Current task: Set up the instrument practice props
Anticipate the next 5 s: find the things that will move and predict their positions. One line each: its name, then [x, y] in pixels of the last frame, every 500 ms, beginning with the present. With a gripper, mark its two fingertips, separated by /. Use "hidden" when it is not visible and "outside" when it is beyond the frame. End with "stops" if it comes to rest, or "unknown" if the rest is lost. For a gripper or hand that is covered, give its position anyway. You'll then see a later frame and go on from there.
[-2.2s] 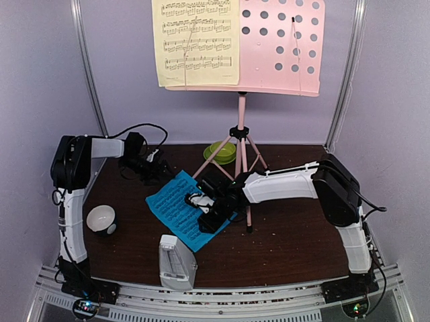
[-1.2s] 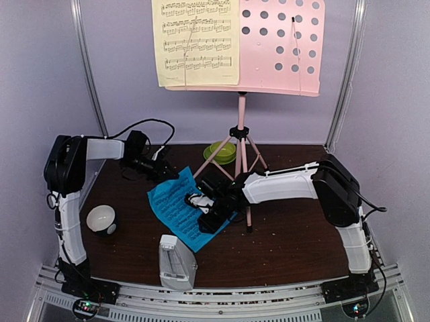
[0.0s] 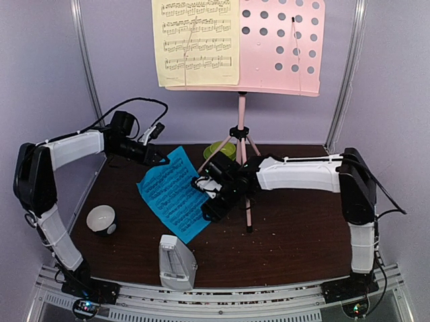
blue sheet music: [177, 195] [168, 190] [160, 186] [154, 182] [180, 171] [228, 171] [264, 193] [285, 193] [289, 182] [306, 132] [335, 75]
left gripper: [169, 162]/[169, 160] [162, 160]/[161, 159] [154, 159]/[153, 157] [148, 158]/[148, 156] [177, 150]/[176, 148] [227, 148]/[226, 146] [245, 164]/[244, 162] [235, 170]/[232, 157] [227, 173]/[222, 147] [232, 166]/[225, 140] [251, 137]/[244, 121]
right gripper: [207, 219]/[203, 210] [213, 206]/[214, 199] [220, 194]/[225, 188] [228, 182]/[239, 175] [242, 171]/[259, 149] [254, 174]/[273, 147] [274, 186]/[286, 171] [301, 173]/[304, 171] [313, 165]/[315, 163] [342, 115]/[345, 113] [386, 58]/[389, 57]

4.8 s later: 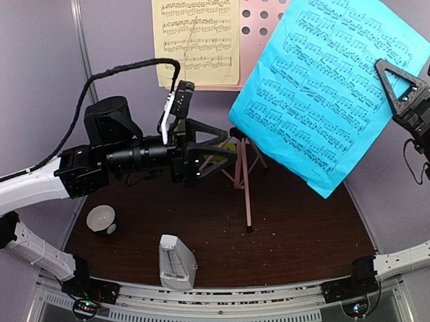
blue sheet music: [329, 79] [341, 69] [349, 60] [313, 87] [274, 136] [271, 167] [267, 197] [280, 194] [305, 162] [320, 140] [324, 126]
left gripper: [237, 156]/[228, 135] [267, 114]/[262, 103] [290, 77]/[289, 76] [261, 97]/[260, 95] [233, 131]/[232, 129] [236, 155]/[234, 153] [238, 179]/[237, 177] [233, 174]/[231, 165] [224, 146]/[217, 124] [234, 125]/[227, 102] [261, 110]/[256, 97]
right gripper: [378, 64]/[380, 62] [397, 52]/[399, 51] [410, 46]/[413, 45] [381, 97]/[390, 94] [349, 152]/[366, 145] [315, 170]/[326, 165] [281, 188]/[286, 184] [289, 176]/[292, 173] [333, 139]/[336, 137] [358, 115]/[361, 113] [366, 101]/[368, 100]

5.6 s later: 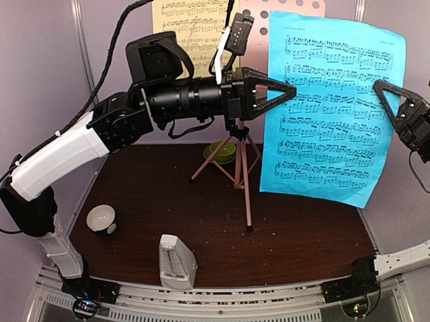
blue sheet music: [331, 109] [312, 73] [263, 44] [241, 40] [236, 40] [244, 30] [247, 30] [247, 26] [257, 28] [269, 31] [275, 34]
left gripper: [296, 92]/[295, 90] [279, 58]/[277, 56] [230, 21]/[229, 19] [210, 18]/[209, 17] [208, 23]/[206, 21] [211, 11]/[210, 11] [214, 12]/[213, 11] [213, 8]/[212, 7] [228, 12]/[227, 11] [241, 16]/[240, 14] [248, 19]/[246, 18]
right gripper: [376, 84]/[378, 82] [381, 71]/[385, 69] [376, 33]/[380, 31] [315, 42]/[319, 39] [296, 43]/[300, 40] [293, 43]/[297, 40] [292, 46]/[295, 43] [296, 48]/[299, 45] [295, 47]/[297, 44] [292, 46]/[295, 44] [291, 47]/[294, 44]

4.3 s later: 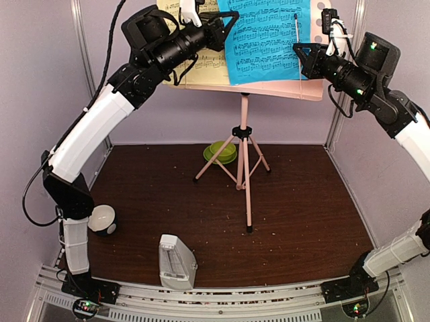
blue sheet music: [267, 30] [273, 33] [277, 36] [281, 39] stops
white metronome: [177, 264] [177, 264] [177, 264] [177, 264] [177, 264] [177, 264] [177, 264] [177, 264] [179, 265] [187, 263] [224, 246]
left gripper: [239, 14]/[237, 13] [245, 18]/[244, 17] [253, 21]/[250, 19] [256, 23]/[239, 18] [252, 18]/[225, 11] [222, 27]/[204, 23] [177, 110]/[170, 106] [188, 217]/[179, 200] [184, 247]/[177, 232] [186, 257]/[186, 243] [225, 241]/[227, 227]
right gripper: [293, 46]/[296, 44] [291, 46]/[294, 44] [292, 48]/[294, 45] [290, 50]/[293, 47] [293, 46]/[300, 44] [316, 44]/[322, 41] [322, 111]/[329, 108] [312, 172]/[318, 169] [310, 176]/[316, 173] stops

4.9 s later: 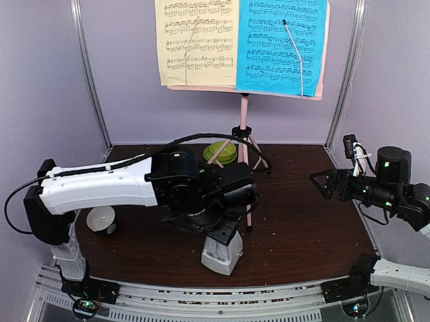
white metronome: [223, 248] [232, 238] [226, 233] [222, 227] [222, 221] [222, 220] [222, 220] [220, 220] [220, 219] [217, 216] [212, 213]
left gripper: [224, 243]/[227, 228] [236, 230]/[226, 219] [233, 222]/[221, 214] [231, 214]/[216, 208] [236, 203]/[211, 201] [188, 168]/[174, 159] [161, 178]/[153, 166] [161, 185]/[153, 173] [158, 194]/[150, 184] [162, 211]/[155, 204] [167, 231]/[159, 215]
right gripper: [310, 177]/[315, 174] [306, 177]/[310, 174] [293, 179]/[298, 177] [279, 183]/[284, 180] [269, 188]/[274, 186] [245, 182]/[251, 176] [202, 203]/[207, 190] [205, 212]/[220, 205] [209, 214]/[228, 208] [210, 207]/[226, 200] [210, 200]/[224, 194]

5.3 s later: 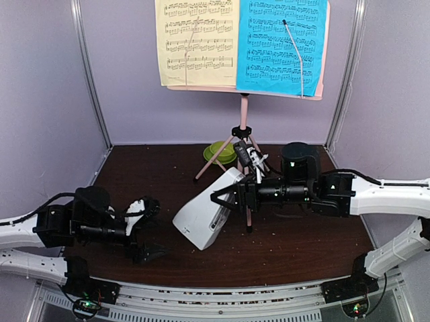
white metronome: [207, 211] [206, 211] [205, 214] [209, 219] [205, 231] [204, 230] [205, 230] [207, 230] [209, 230] stops
left gripper: [168, 251]/[160, 209] [183, 242]/[174, 200] [189, 237]/[181, 202] [184, 226]/[172, 201] [168, 200]/[161, 198] [166, 203]/[160, 200] [162, 202]/[156, 199] [177, 208]/[168, 205] [199, 216]/[185, 213] [220, 224]/[202, 221] [221, 224]/[203, 220]
right gripper: [211, 197]/[220, 192] [210, 198]/[220, 192] [209, 201]/[218, 196] [207, 206]/[218, 201] [194, 221]/[214, 216] [191, 227]/[214, 225] [192, 222]/[218, 218] [213, 216]/[236, 212] [241, 210]/[259, 206] [268, 204]/[282, 200] [258, 215]/[272, 210]

